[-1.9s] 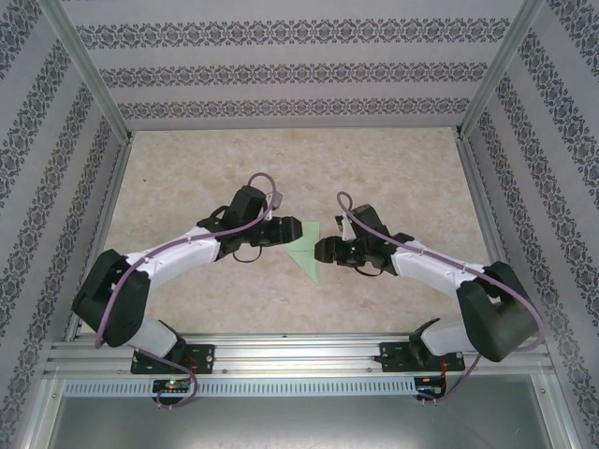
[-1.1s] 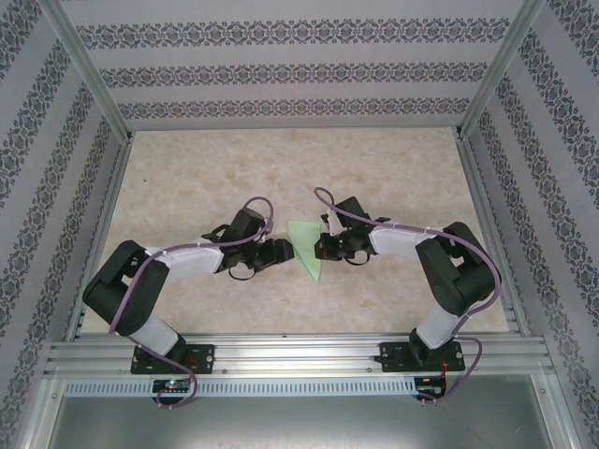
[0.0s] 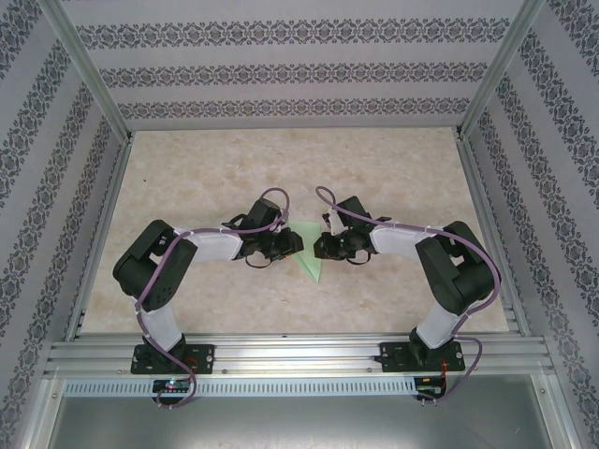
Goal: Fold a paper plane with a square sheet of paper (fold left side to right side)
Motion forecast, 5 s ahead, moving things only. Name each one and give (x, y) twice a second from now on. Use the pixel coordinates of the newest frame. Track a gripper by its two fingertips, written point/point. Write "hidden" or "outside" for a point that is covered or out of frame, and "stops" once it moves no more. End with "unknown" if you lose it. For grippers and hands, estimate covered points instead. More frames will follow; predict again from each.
green folded paper: (306, 245) (305, 245) (304, 242) (303, 242) (302, 240) (301, 237) (296, 230) stops
robot's left gripper: (298, 251)/(303, 248) (299, 250)/(300, 249) (299, 250)/(300, 249) (299, 250)/(300, 249) (299, 250)/(301, 249) (299, 247)/(299, 247) (290, 232)/(290, 232) (295, 238)/(295, 237) (275, 246)/(289, 239) (301, 244)/(305, 243) (305, 246)/(309, 246)
robot's right gripper: (314, 254)/(318, 255) (310, 261)/(321, 258) (308, 280)/(318, 273) (307, 275)/(313, 271) (309, 275)/(314, 270) (311, 265)/(329, 253) (331, 252)/(359, 240) (318, 263)/(337, 250) (309, 255)/(319, 254) (317, 254)/(322, 256) (320, 257)/(324, 260)

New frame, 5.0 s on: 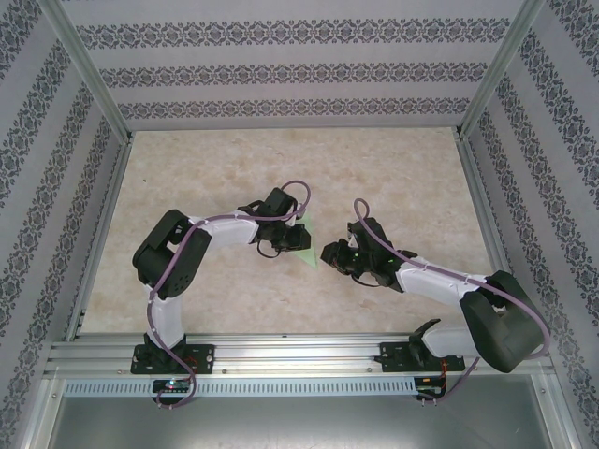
robot's left gripper: (305, 246)/(308, 246) (303, 248)/(305, 248) (302, 248)/(305, 248) (303, 247)/(305, 247) (303, 247)/(305, 247) (303, 247)/(305, 247) (304, 247)/(305, 246) (304, 247)/(305, 246) (304, 247)/(305, 246) (304, 246)/(306, 246) (287, 223)/(300, 221)
robot's right gripper: (320, 257)/(324, 260) (304, 255)/(305, 255) (302, 260)/(302, 260) (304, 263)/(304, 263) (307, 261)/(307, 261) (307, 261)/(307, 261) (320, 264)/(320, 264) (316, 259)/(316, 259) (312, 259)/(312, 259) (327, 262)/(327, 263) (311, 242)/(324, 244)

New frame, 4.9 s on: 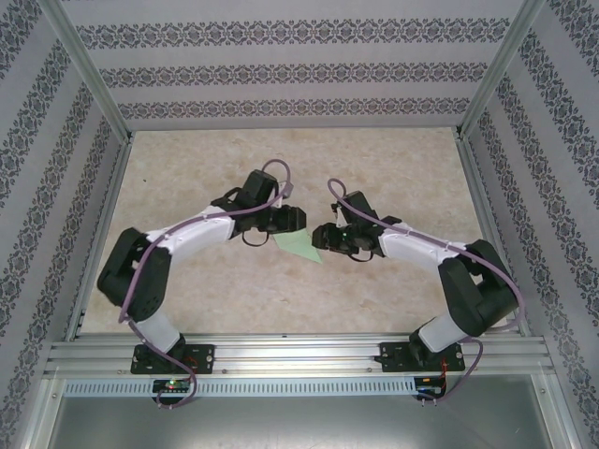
robot's left gripper: (294, 226)/(305, 224) (273, 255)/(287, 250) (269, 253)/(284, 247) (270, 251)/(285, 243) (270, 252)/(285, 244) (272, 253)/(287, 244) (280, 250)/(289, 245) (288, 244)/(288, 244) stops
robot's right gripper: (314, 242)/(327, 245) (306, 249)/(318, 251) (296, 265)/(309, 267) (297, 246)/(310, 247) (300, 248)/(305, 249) (306, 248)/(306, 248) (306, 248)/(306, 248) (305, 247)/(312, 248) (297, 268)/(309, 259) (297, 266)/(306, 259) (300, 265)/(304, 262)

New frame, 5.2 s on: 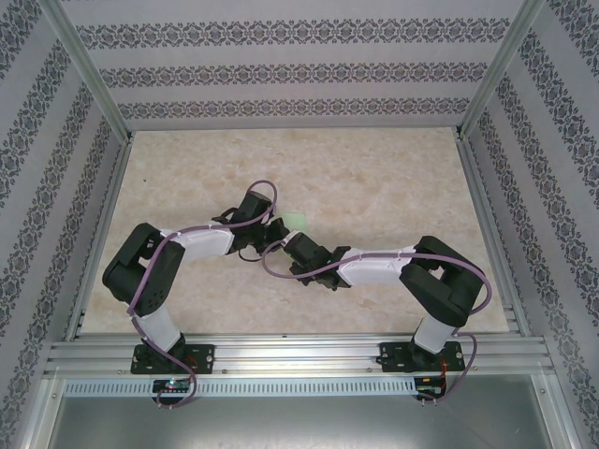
robot's left gripper: (290, 242)/(290, 241) (271, 241)/(286, 233) (264, 237)/(279, 227) (270, 240)/(275, 235) (284, 242)/(287, 239) (286, 246)/(290, 243) (286, 246)/(292, 241) stops
robot's right gripper: (300, 264)/(303, 262) (295, 256)/(297, 255) (298, 264)/(300, 263) (298, 263)/(300, 262) (297, 262)/(299, 261) (298, 264)/(300, 263) (298, 264)/(300, 263) (298, 264)/(300, 263) (296, 261)/(299, 261) (295, 259)/(302, 257) (295, 244)/(304, 242)

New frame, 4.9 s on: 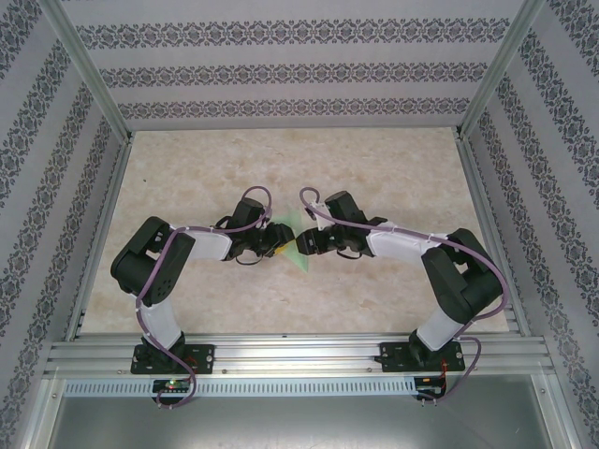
robot's right gripper: (296, 246)/(305, 244) (293, 252)/(302, 249) (297, 255)/(301, 254) (297, 255)/(299, 254) (296, 255)/(298, 255) (295, 257)/(297, 257) (294, 257)/(298, 256) (296, 252)/(303, 251) (304, 227)/(310, 228) (298, 226)/(303, 227) (298, 229)/(299, 229)

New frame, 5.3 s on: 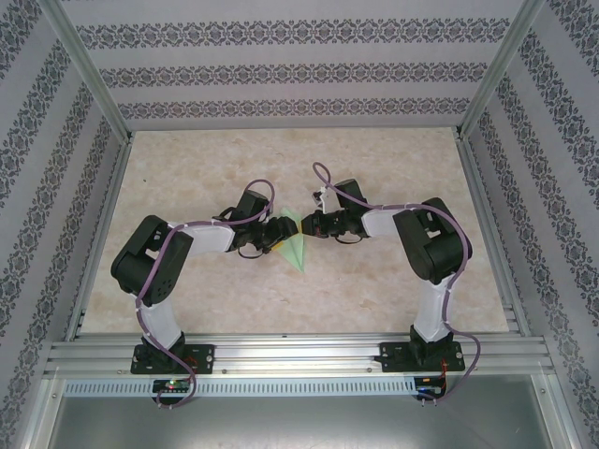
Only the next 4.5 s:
robot's left gripper: (281, 243)/(295, 233) (281, 243)/(295, 233) (281, 243)/(295, 233) (276, 241)/(289, 232) (280, 231)/(287, 227) (287, 228)/(290, 226) stops
robot's right gripper: (298, 230)/(299, 231) (295, 231)/(296, 232) (295, 233)/(296, 233) (294, 234)/(296, 234) (294, 234)/(296, 234) (294, 234)/(296, 234) (294, 234)/(296, 234) (292, 233)/(296, 234) (300, 229)/(305, 230) (284, 252)/(289, 253)

